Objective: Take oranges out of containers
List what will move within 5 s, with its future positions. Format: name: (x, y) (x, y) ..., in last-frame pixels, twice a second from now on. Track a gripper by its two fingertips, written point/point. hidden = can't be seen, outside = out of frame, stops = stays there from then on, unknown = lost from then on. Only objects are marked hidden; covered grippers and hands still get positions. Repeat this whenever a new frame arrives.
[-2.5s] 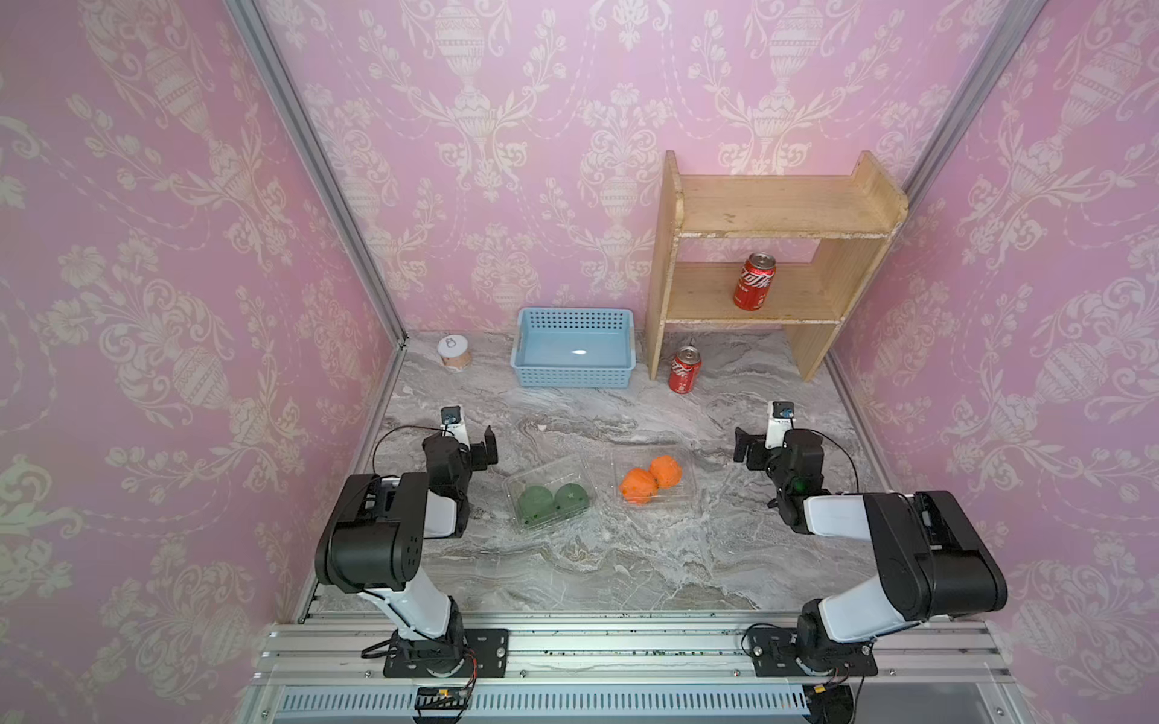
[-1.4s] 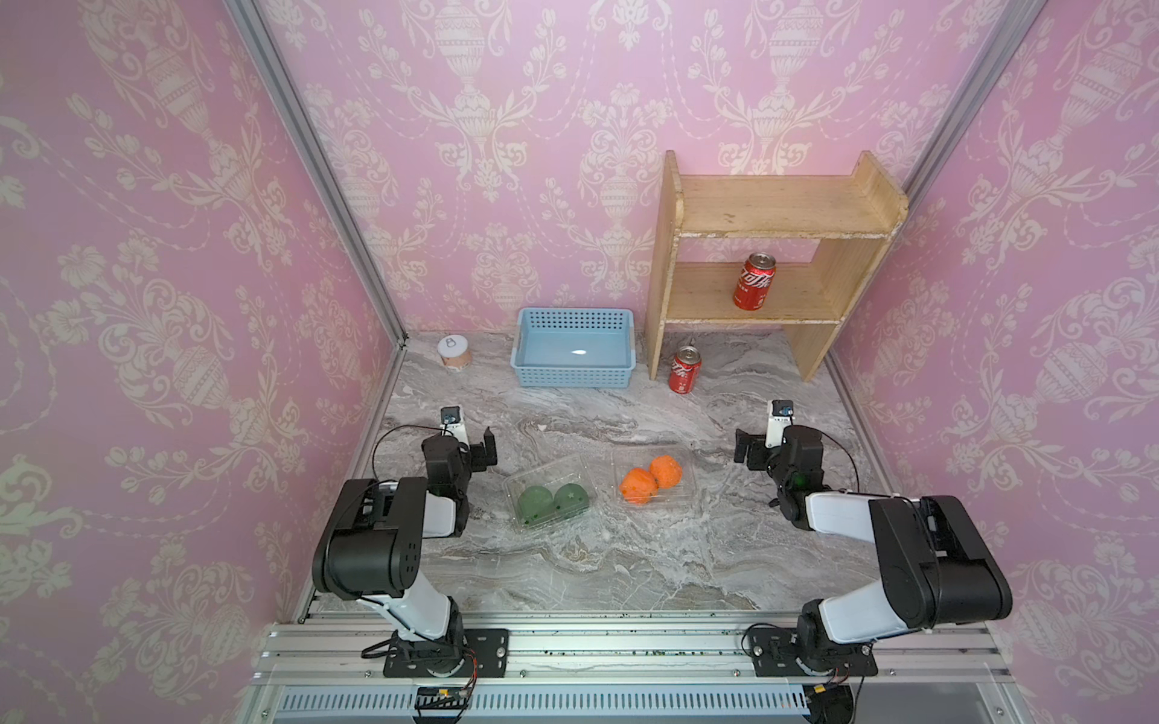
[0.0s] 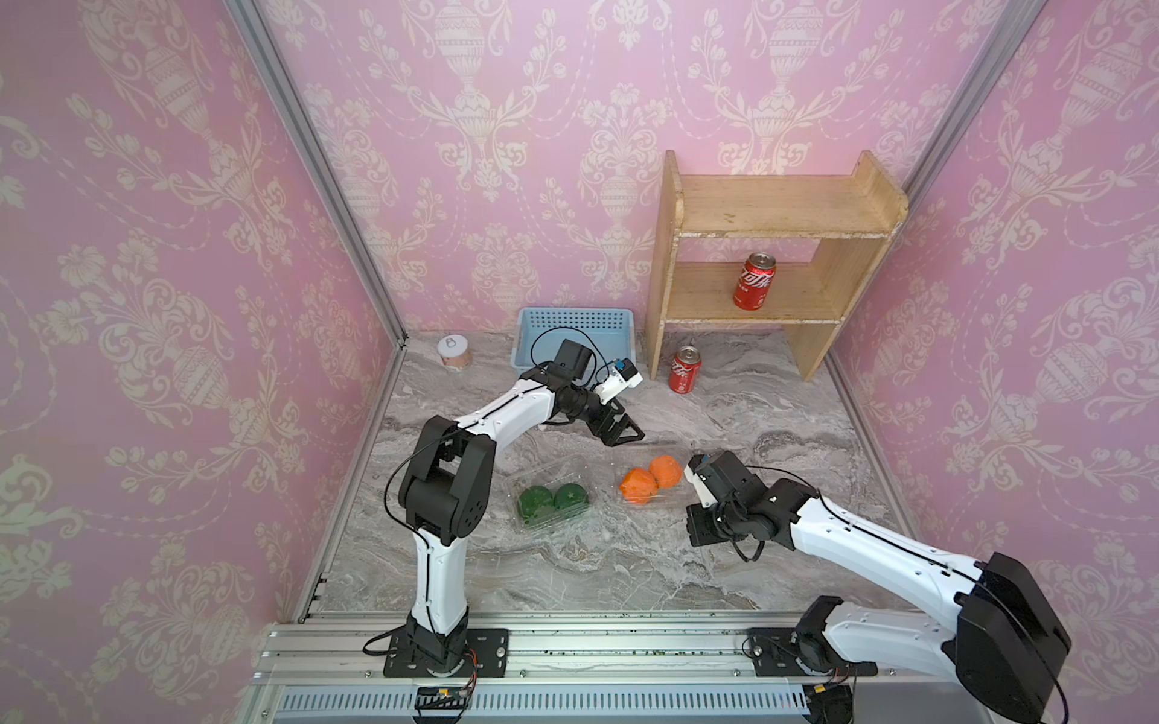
orange: (665, 471) (648, 458) (632, 446) stops
clear plastic clamshell container: (652, 478) (644, 469) (636, 460) stops
robot's left gripper: (624, 412)/(642, 436) (621, 427)/(640, 449) (602, 442)/(626, 462) (604, 427)/(630, 444) (604, 430)/(630, 445) stops
robot's right gripper: (689, 529)/(689, 528) (692, 494)/(692, 494) (669, 453)/(669, 453) (675, 459)/(675, 459) (670, 449)/(670, 449) (672, 452)/(672, 452) (673, 452)/(673, 452) (674, 457)/(675, 457) (672, 458)/(672, 458) (669, 455)/(669, 455) (659, 457)/(659, 457)

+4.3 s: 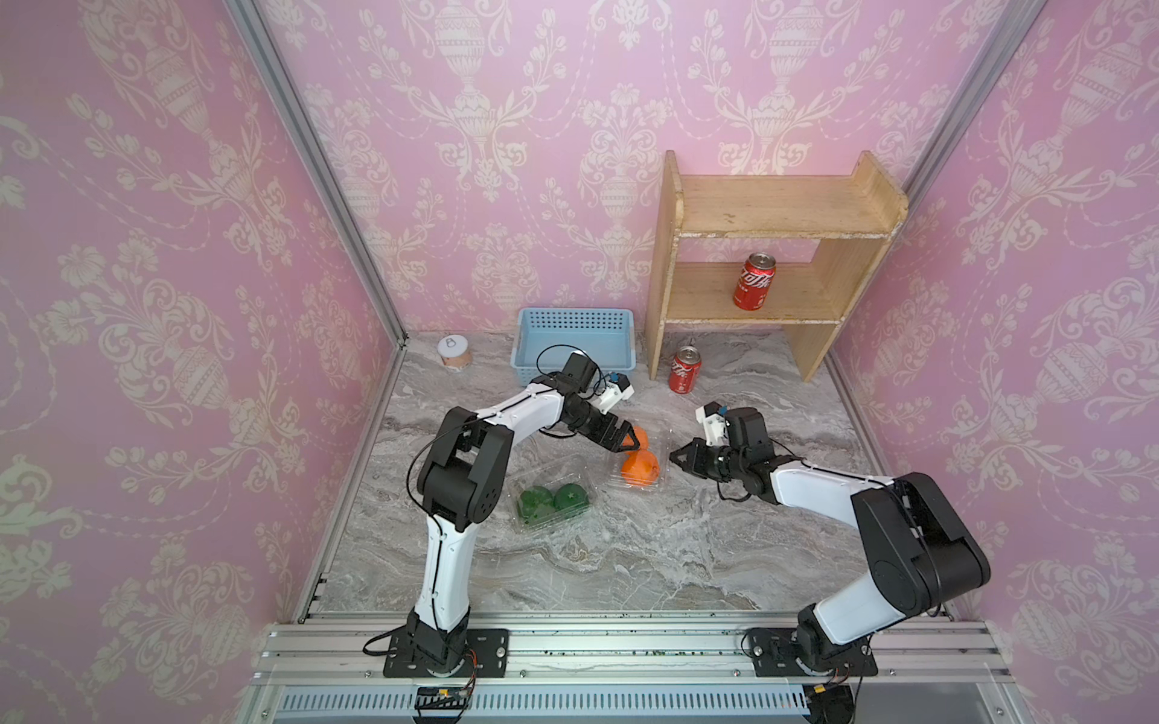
orange: (639, 467) (632, 467) (627, 466) (622, 465) stops
robot's left gripper: (611, 434)/(637, 446) (612, 433)/(638, 445) (612, 432)/(638, 444) (612, 431)/(638, 443) (612, 430)/(638, 443) (609, 429)/(636, 441) (597, 427)/(624, 438) (581, 429)/(608, 438) (591, 429)/(616, 435) stops
robot's right gripper: (670, 456)/(670, 457) (662, 457)/(662, 457) (658, 457)/(658, 457) (654, 457)/(654, 457) (648, 453)/(648, 453) (653, 443)/(653, 443) (655, 429)/(656, 429) (659, 448)/(659, 448) (655, 450)/(655, 450) (651, 426)/(651, 426) (662, 435)/(662, 435)

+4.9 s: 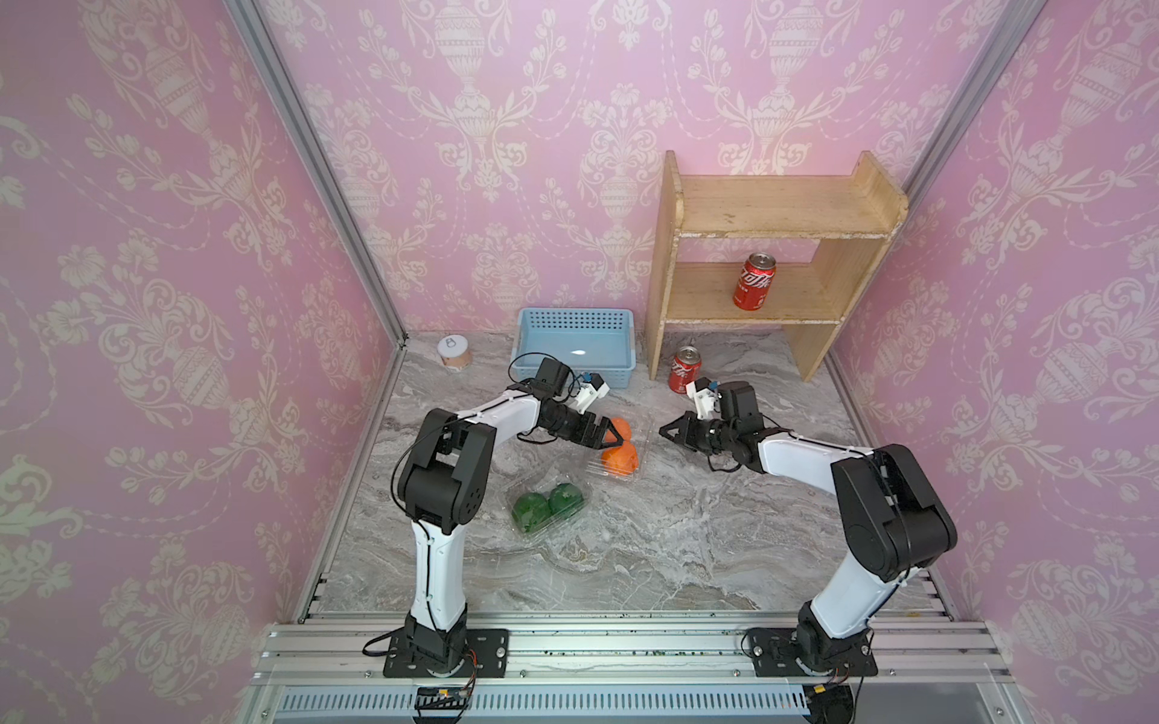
robot's right gripper: (660, 431)/(660, 431) (653, 449)/(653, 449) (648, 455)/(648, 455) (655, 456)/(655, 457) (652, 455)/(652, 455) (649, 453)/(649, 453) (646, 451)/(646, 451) (642, 449)/(642, 449) (636, 445)/(636, 445) stops

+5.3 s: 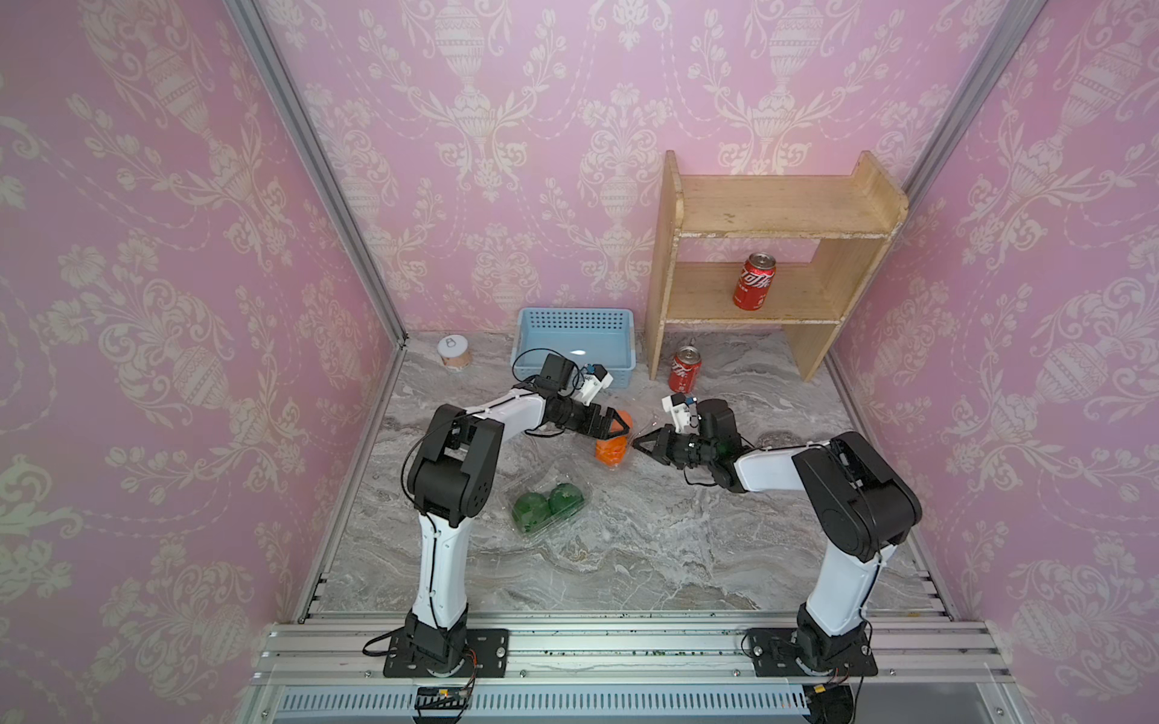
orange: (618, 425) (621, 425) (621, 425) (621, 425) (630, 427) (633, 427) (633, 426) (635, 426) (646, 436) (652, 445) (652, 445)
orange: (612, 449) (612, 447) (612, 447) (610, 447) (617, 450) (621, 452) (620, 451) (619, 449) (627, 455) (659, 473) (661, 474)
clear plastic clamshell container: (616, 438) (617, 437) (618, 436) (616, 436) (623, 438) (626, 439) (625, 438) (626, 437) (631, 440) (637, 455) (639, 460)
robot's left gripper: (603, 425)/(628, 431) (604, 426)/(629, 432) (604, 427)/(629, 433) (604, 427)/(629, 433) (608, 429)/(632, 435) (610, 430)/(634, 435) (610, 428)/(633, 431) (613, 427)/(633, 428) (605, 425)/(626, 425) (588, 415)/(612, 416) (558, 388)/(586, 394)
robot's right gripper: (632, 442)/(632, 442) (635, 440)/(635, 440) (633, 435)/(633, 435) (633, 437)/(633, 437) (637, 445)/(637, 445) (637, 441)/(639, 442) (632, 437)/(636, 440) (628, 436)/(634, 440) (630, 430)/(639, 433) (639, 432)/(652, 433) (646, 431)/(669, 428)

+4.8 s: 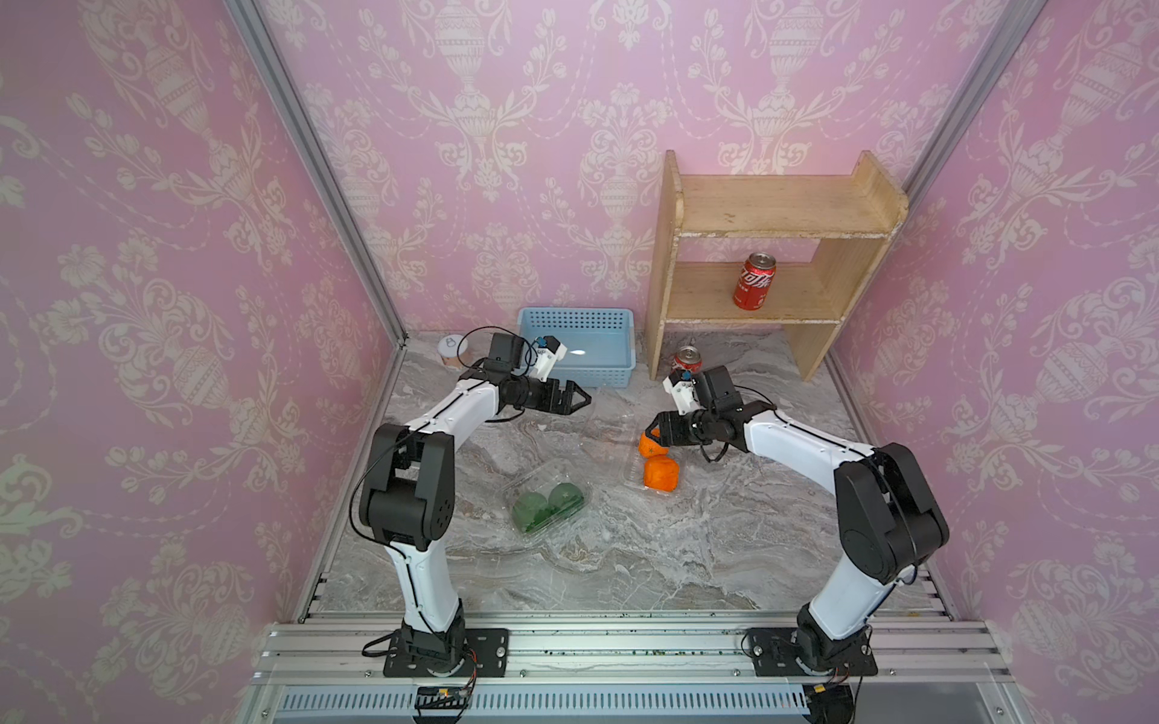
orange: (652, 445) (652, 445) (653, 444) (651, 427) (621, 371) (599, 342) (602, 346) (602, 354) (606, 375) (605, 376) (602, 364)
blue plastic basket: (574, 348) (574, 348) (574, 348) (574, 348) (574, 348) (574, 348) (574, 348) (575, 350) (581, 367) (586, 381) (585, 380)
robot's right gripper: (647, 433)/(666, 432) (640, 434)/(670, 428) (638, 445)/(668, 437) (645, 442)/(664, 436) (614, 353)/(633, 346) (590, 351)/(606, 346) (594, 345)/(610, 340) (595, 353)/(611, 348) (594, 381)/(610, 375) (591, 370)/(614, 360) (618, 396)/(642, 381)

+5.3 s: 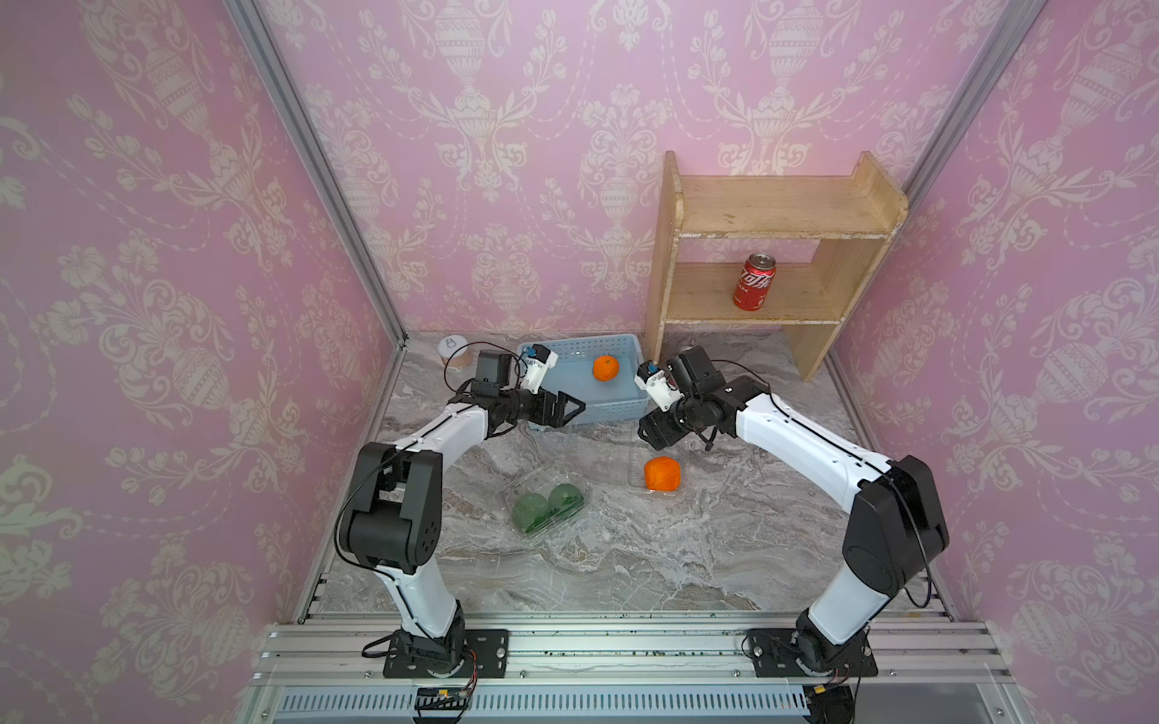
orange: (663, 474) (663, 474) (664, 476) (655, 456) (641, 429) (612, 384) (590, 394) stops
clear plastic clamshell container: (641, 460) (641, 460) (643, 461) (642, 460) (641, 458) (641, 456) (641, 456) (642, 456) (663, 455) (746, 447) (761, 447)
robot's left gripper: (556, 398)/(583, 406) (557, 398)/(584, 406) (557, 398)/(584, 406) (557, 398)/(584, 406) (557, 398)/(584, 406) (557, 400)/(584, 408) (557, 402)/(584, 409) (553, 404)/(582, 410) (546, 394)/(576, 401) (540, 396)/(572, 404) (521, 428)/(557, 437)
robot's right gripper: (641, 434)/(666, 416) (647, 472)/(676, 454) (644, 474)/(674, 458) (646, 479)/(670, 466) (633, 418)/(655, 405) (602, 377)/(621, 367) (606, 388)/(635, 373) (648, 431)/(654, 428) (678, 442)/(683, 441) (738, 439)/(743, 440) (653, 443)/(655, 442)

